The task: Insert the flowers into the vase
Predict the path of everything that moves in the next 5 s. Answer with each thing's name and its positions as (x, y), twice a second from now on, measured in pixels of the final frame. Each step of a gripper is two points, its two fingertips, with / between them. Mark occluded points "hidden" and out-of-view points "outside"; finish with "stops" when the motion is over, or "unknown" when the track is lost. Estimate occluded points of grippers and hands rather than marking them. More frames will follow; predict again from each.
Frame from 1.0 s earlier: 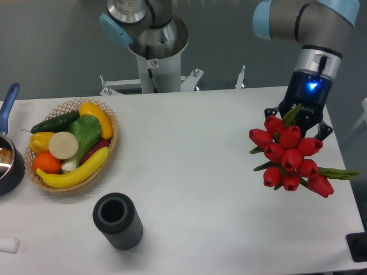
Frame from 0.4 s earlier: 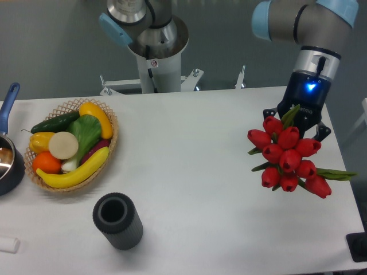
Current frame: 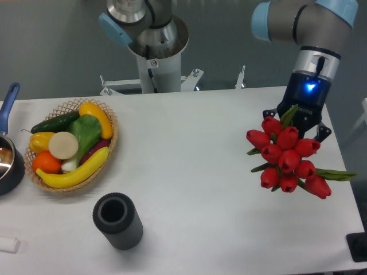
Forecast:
red tulip bouquet: (290, 156) (257, 157) (192, 151) (128, 133) (95, 139) (85, 158) (82, 169) (79, 178) (85, 191) (92, 202) (100, 208)
gripper: (285, 167)/(275, 164) (258, 174)/(249, 170) (192, 180)/(184, 173) (128, 168)/(121, 159) (100, 176)/(94, 166) (87, 190)/(82, 180) (87, 199)/(82, 188) (80, 201)/(76, 191) (85, 209)/(81, 198) (96, 216)/(90, 205) (104, 221)/(98, 208)

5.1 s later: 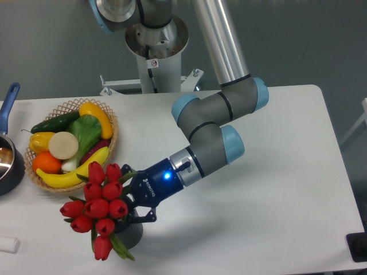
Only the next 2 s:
gripper: (106, 222)/(99, 208) (114, 228)/(101, 204) (139, 227)/(117, 195) (197, 199)/(167, 176) (269, 164)/(233, 153)

